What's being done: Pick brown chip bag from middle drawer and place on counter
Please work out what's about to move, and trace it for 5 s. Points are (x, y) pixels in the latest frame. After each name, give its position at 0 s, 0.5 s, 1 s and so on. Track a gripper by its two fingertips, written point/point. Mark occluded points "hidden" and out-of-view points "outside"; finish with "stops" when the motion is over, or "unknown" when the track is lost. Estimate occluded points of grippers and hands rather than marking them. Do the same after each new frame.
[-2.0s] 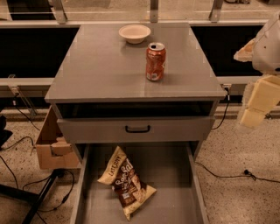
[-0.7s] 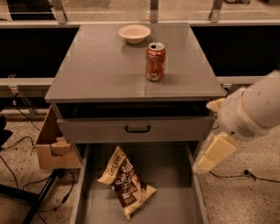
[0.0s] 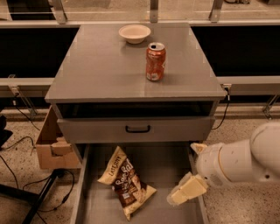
brown chip bag: (126, 182) (126, 182) (126, 182) (126, 182) (126, 182) (126, 182) (126, 182) (121, 189) (110, 205) stops
robot gripper: (170, 201)/(192, 146) (164, 194)/(189, 142) (153, 198)/(175, 147) (138, 201)/(160, 156) (124, 204)/(145, 164) (121, 204)/(141, 167) (119, 204)/(138, 171) (115, 203)/(129, 180) (113, 202)/(116, 194) (113, 205)/(121, 190) (113, 208)/(125, 186)

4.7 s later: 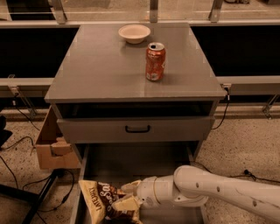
brown chip bag: (110, 205) (110, 205) (110, 205) (110, 205) (110, 206) (109, 206) (108, 206) (107, 206) (103, 208) (108, 210) (132, 214)
robot gripper: (113, 206)/(122, 188) (113, 210)/(126, 185) (113, 213)/(130, 181) (112, 215)/(131, 180) (112, 213)/(129, 183) (113, 209)/(124, 189) (114, 205)/(119, 194) (113, 205)/(119, 195) (109, 206)/(114, 198) (112, 210)/(117, 204) (133, 217)/(138, 211)

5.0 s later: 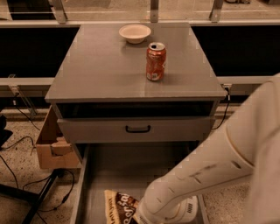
brown chip bag: (132, 214) (138, 213) (140, 207) (139, 199) (139, 191) (140, 167) (142, 143) (139, 144) (131, 147) (133, 138) (136, 128)
robot gripper: (133, 217)/(138, 211) (139, 216)/(144, 210) (140, 209)/(145, 203) (140, 199)/(145, 193) (140, 189)/(145, 183) (143, 163)/(147, 157) (146, 137)/(150, 131) (143, 138)/(147, 132) (136, 142)/(141, 135) (138, 132)/(143, 125) (140, 122)/(145, 115)

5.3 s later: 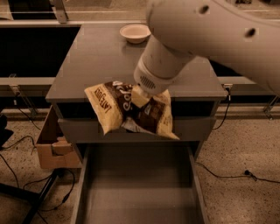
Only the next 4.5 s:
brown chip bag: (132, 109) (125, 76) (120, 35) (117, 3) (116, 0) (114, 6) (106, 21) (105, 28) (104, 34) (103, 40)
robot gripper: (135, 104)/(140, 97) (129, 72)/(135, 66) outside outside outside outside (108, 21)/(114, 17) (106, 26)/(113, 20) (100, 25)/(115, 16) (95, 25)/(117, 12)

